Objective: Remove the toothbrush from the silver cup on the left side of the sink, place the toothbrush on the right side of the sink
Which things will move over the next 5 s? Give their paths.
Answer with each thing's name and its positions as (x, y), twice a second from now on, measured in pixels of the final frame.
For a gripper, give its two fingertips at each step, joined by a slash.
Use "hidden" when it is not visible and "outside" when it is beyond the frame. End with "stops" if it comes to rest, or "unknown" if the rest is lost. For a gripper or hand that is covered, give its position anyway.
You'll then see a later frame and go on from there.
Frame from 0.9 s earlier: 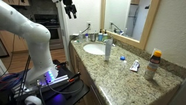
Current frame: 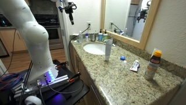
blue toothbrush: (94, 36) (94, 36) (94, 36) (94, 36) (94, 36) (94, 36) (94, 36) (94, 36) (94, 36) (94, 35) (96, 28)
gripper: (73, 24)/(73, 24) (78, 25)/(79, 25) (86, 22)/(88, 21) (85, 29)/(88, 28) (89, 29)/(93, 27) (91, 31)/(94, 29) (92, 33)/(96, 31) (93, 34)/(97, 32) (94, 34)/(96, 33) (95, 34)/(95, 34) (96, 29)/(96, 29)

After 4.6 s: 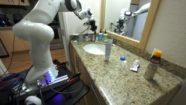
blue toothbrush: (94, 35) (97, 26) (99, 17) (104, 17) (109, 23) (112, 32) (114, 41) (117, 49) (122, 56) (124, 57) (124, 57)
gripper: (95, 33)/(96, 33) (96, 27)/(96, 27) (100, 14)/(100, 14) (106, 12)/(106, 12) (109, 18)/(110, 18) (120, 30)/(121, 31) (117, 43)/(117, 43) (117, 49)/(117, 49) (117, 53)/(118, 54) (118, 54)/(122, 57) (122, 38)/(132, 42)

